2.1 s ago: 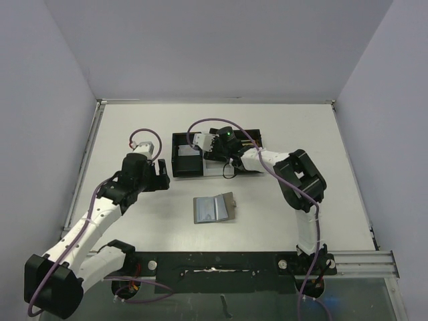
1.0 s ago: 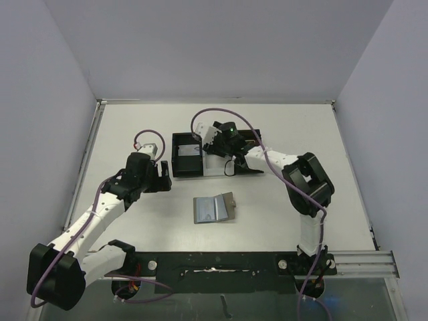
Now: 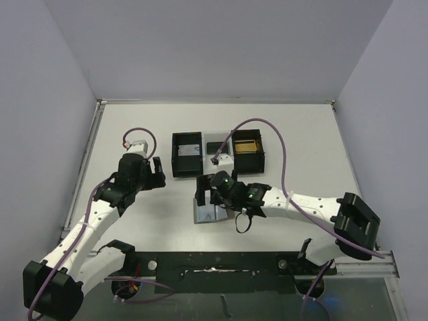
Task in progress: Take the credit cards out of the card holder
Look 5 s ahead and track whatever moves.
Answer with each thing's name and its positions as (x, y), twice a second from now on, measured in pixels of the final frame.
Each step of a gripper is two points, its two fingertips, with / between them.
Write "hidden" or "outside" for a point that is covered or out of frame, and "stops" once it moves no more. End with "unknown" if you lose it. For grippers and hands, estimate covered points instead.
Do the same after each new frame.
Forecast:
robot's left gripper: (146, 178)/(164, 176) (142, 178)/(161, 175) (142, 178)/(160, 175) (142, 178)/(160, 175) (147, 180)/(165, 178) (190, 191)/(200, 190) (198, 200)/(207, 197) (199, 201)/(206, 198) (202, 206)/(208, 203) (203, 207)/(208, 205) (213, 206)/(218, 204)
robot's right gripper: (196, 195)/(218, 191) (198, 207)/(216, 204) (198, 207)/(213, 204) (204, 204)/(212, 204) (211, 204)/(211, 204) (212, 204)/(212, 204) (211, 204)/(211, 204) (211, 204)/(211, 204) (209, 204)/(211, 204) (213, 195)/(218, 197) (227, 191)/(234, 194)

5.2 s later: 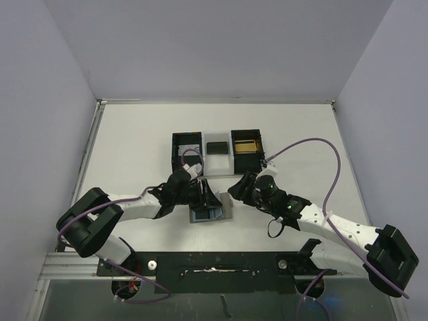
robot's left gripper: (216, 207)/(221, 205) (210, 203)/(217, 201) (186, 197)/(193, 194) (189, 202)/(196, 199) (196, 204)/(200, 203) (197, 207)/(199, 206) (198, 207)/(199, 207) (198, 207)/(199, 207) (193, 207)/(196, 206) (206, 204)/(208, 204) (203, 206)/(204, 206)
robot's right gripper: (230, 190)/(237, 193) (226, 188)/(234, 190) (213, 195)/(218, 197) (206, 203)/(210, 204) (208, 206)/(211, 207) (208, 206)/(210, 207) (211, 206)/(211, 206) (213, 205)/(213, 205) stops

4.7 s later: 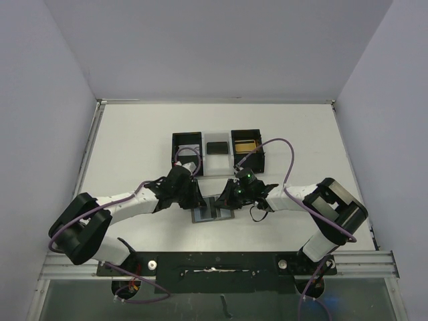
black credit card: (209, 208) (210, 208) (210, 208) (211, 208) (213, 209) (215, 209) (215, 209) (215, 209) (215, 209) (219, 208) (220, 208)
robot's right gripper: (215, 205)/(215, 205) (214, 205)/(215, 205) (212, 205)/(215, 206) (218, 206)/(218, 206) (220, 206)/(220, 206) (222, 206)/(222, 206) (222, 203)/(223, 204) (220, 206)/(223, 207) (216, 205)/(220, 206) stops

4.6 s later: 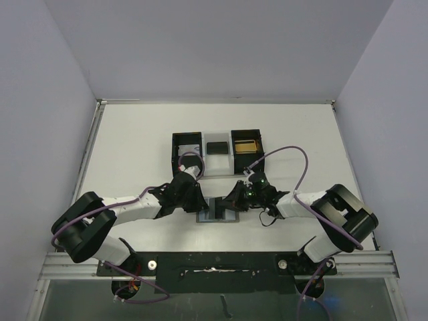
black credit card: (219, 208) (220, 208) (221, 208) (229, 198) (226, 180) (216, 154) hidden hidden hidden hidden (217, 147)
robot's left gripper: (208, 208)/(208, 208) (208, 208)/(208, 208) (209, 208)/(209, 208) (208, 208)/(208, 208) (195, 202)/(204, 201) (172, 191)/(185, 187) (168, 191)/(181, 186) (166, 194)/(179, 188) (166, 197)/(179, 191) (169, 200)/(182, 194) (174, 200)/(186, 194)
robot's right gripper: (220, 204)/(220, 204) (219, 203)/(220, 204) (217, 207)/(219, 208) (227, 201)/(227, 201) (236, 182)/(236, 182) (226, 149)/(226, 149) (220, 143)/(220, 143) (217, 142)/(217, 142) (218, 148)/(219, 143) (218, 150)/(219, 142) (216, 144)/(220, 134)

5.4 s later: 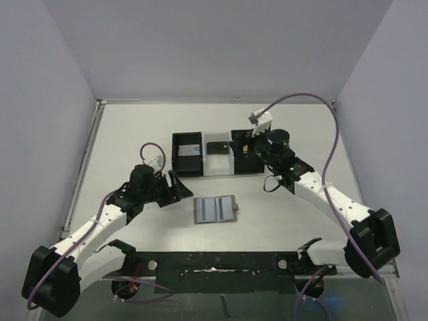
silver card with black stripe: (225, 209) (225, 209) (225, 209) (225, 209) (223, 209) (221, 209) (220, 209) (218, 209) (217, 209) (216, 209) (214, 209)
robot's left gripper: (182, 198)/(192, 194) (200, 201)/(209, 198) (205, 201)/(213, 199) (216, 203)/(222, 201) (214, 208)/(219, 207) (215, 208)/(220, 207) (214, 209)/(218, 207) (215, 211)/(216, 210) (214, 212)/(214, 212) (210, 211)/(210, 211) (210, 212)/(210, 212)
robot's right gripper: (230, 142)/(247, 134) (226, 199)/(232, 200) (225, 203)/(228, 203) (230, 208)/(232, 209) (229, 208)/(231, 209) (226, 208)/(227, 208) (226, 208)/(227, 209) (225, 208)/(226, 209) (224, 208)/(225, 208) (224, 208)/(225, 208) (220, 208)/(223, 209)

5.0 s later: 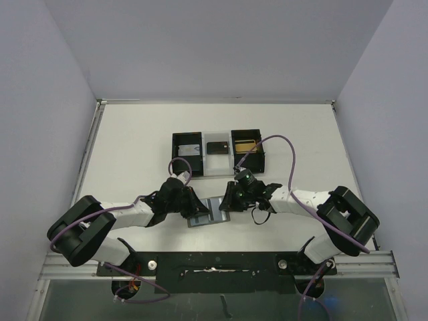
silver card with black stripe: (214, 209) (213, 210) (213, 210) (211, 210) (209, 210) (205, 208) (200, 206) (197, 203) (196, 199) (194, 193) (196, 189)
robot's left gripper: (210, 212)/(210, 212) (210, 212)/(211, 212) (210, 212)/(210, 212) (207, 212)/(207, 212) (209, 212)/(210, 212) (205, 210)/(205, 210) (197, 210)/(197, 210) (194, 208)/(194, 208) (194, 206)/(194, 206) (193, 195)/(193, 195) (196, 193)/(196, 193)
robot's right gripper: (220, 208)/(222, 209) (215, 208)/(219, 209) (216, 208)/(219, 209) (216, 208)/(219, 208) (216, 208)/(218, 209) (219, 208)/(222, 208) (210, 200)/(213, 200) (207, 208)/(210, 208) (209, 201)/(219, 201) (222, 183)/(238, 188) (220, 180)/(228, 184)

